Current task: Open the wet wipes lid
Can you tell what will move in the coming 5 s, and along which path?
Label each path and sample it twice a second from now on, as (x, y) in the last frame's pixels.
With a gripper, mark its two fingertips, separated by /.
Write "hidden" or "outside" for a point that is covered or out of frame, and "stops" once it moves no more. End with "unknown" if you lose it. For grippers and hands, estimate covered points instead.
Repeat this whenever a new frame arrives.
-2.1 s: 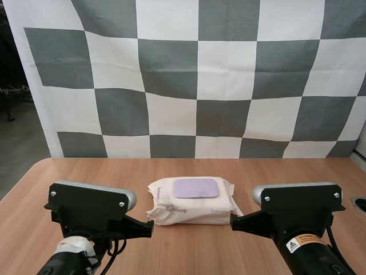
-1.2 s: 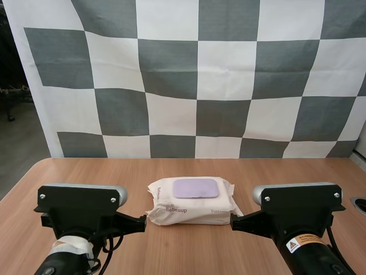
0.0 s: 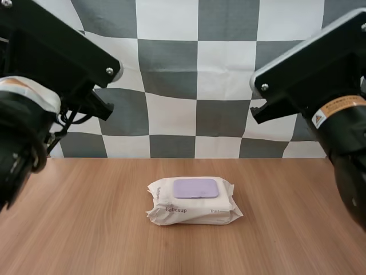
robot's left gripper: (68, 58)/(68, 58) (91, 138)/(91, 138) (125, 178)/(125, 178) (136, 180)/(136, 180) (138, 188)/(138, 188) (142, 193)/(150, 199) (144, 195)/(155, 204) (140, 195)/(157, 206) (146, 201)/(162, 211) (151, 204)/(167, 213) (159, 208)/(171, 214)
robot's right gripper: (292, 56)/(292, 56) (263, 120)/(263, 120) (258, 139)/(258, 139) (252, 142)/(252, 142) (233, 161)/(233, 161) (230, 164)/(230, 164) (229, 165)/(233, 161) (228, 165)/(232, 160) (218, 173)/(226, 162) (212, 181)/(219, 169) (211, 181)/(219, 169)

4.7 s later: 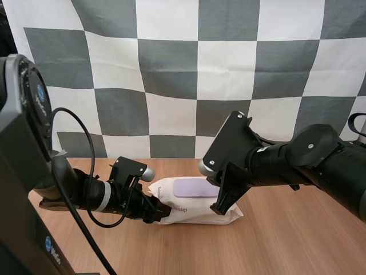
purple wipes lid: (196, 188) (194, 187) (193, 186) (193, 187) (193, 187) (193, 187) (192, 185) (190, 180) (189, 171) (187, 167) (189, 168)
robot's left gripper: (155, 203)/(170, 212) (164, 210)/(166, 211) (166, 214)/(166, 214) (166, 216)/(167, 216) (166, 216)/(167, 216) (166, 216)/(167, 216) (166, 216)/(167, 216) (167, 216)/(167, 216) stops
robot's right gripper: (211, 181)/(218, 169) (209, 189)/(215, 176) (205, 203)/(208, 190) (193, 204)/(197, 189) (203, 204)/(205, 190) (197, 199)/(200, 185) (196, 195)/(199, 184) (197, 186)/(198, 185) (202, 172)/(202, 171) (194, 161)/(195, 161) (193, 169)/(193, 169)

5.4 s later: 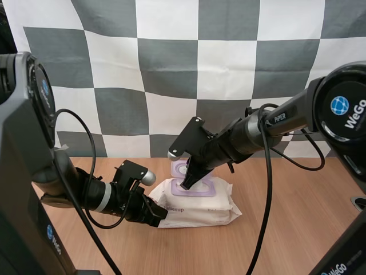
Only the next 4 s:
robot's left gripper: (165, 215)/(166, 215) (150, 188)/(161, 198) (142, 143)/(142, 143) (121, 126)/(121, 126) (102, 160)/(102, 160) (99, 192)/(99, 192) (101, 198)/(101, 198) (108, 195)/(108, 195) (106, 197)/(106, 197)
robot's right gripper: (193, 168)/(193, 167) (191, 143)/(199, 133) (217, 125)/(217, 125) (235, 132)/(235, 132) (282, 110)/(282, 110) (262, 168)/(262, 168) (266, 182)/(266, 182) (256, 196)/(262, 196) (254, 196)/(264, 196)

